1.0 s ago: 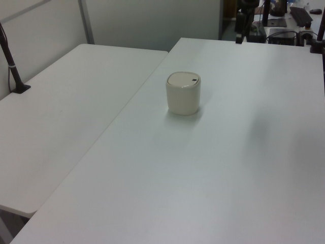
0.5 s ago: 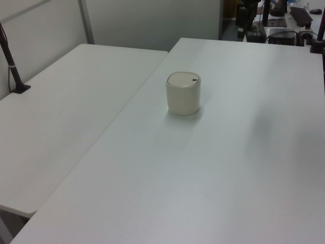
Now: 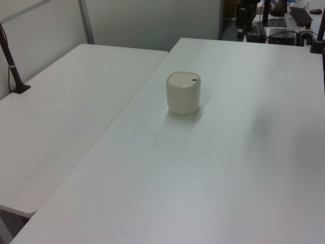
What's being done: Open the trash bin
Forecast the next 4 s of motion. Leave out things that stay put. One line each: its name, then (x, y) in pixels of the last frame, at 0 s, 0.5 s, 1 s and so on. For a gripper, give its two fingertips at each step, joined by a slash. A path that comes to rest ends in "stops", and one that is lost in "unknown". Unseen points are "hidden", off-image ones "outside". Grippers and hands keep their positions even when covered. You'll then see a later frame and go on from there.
gripper: (247, 32)/(240, 39) (246, 33)/(239, 40) (247, 34)/(240, 41) (242, 38)/(236, 43) (211, 60)/(209, 62) (190, 75)/(189, 76) (188, 79)/(187, 80) (213, 48)/(210, 52) (242, 33)/(237, 41)

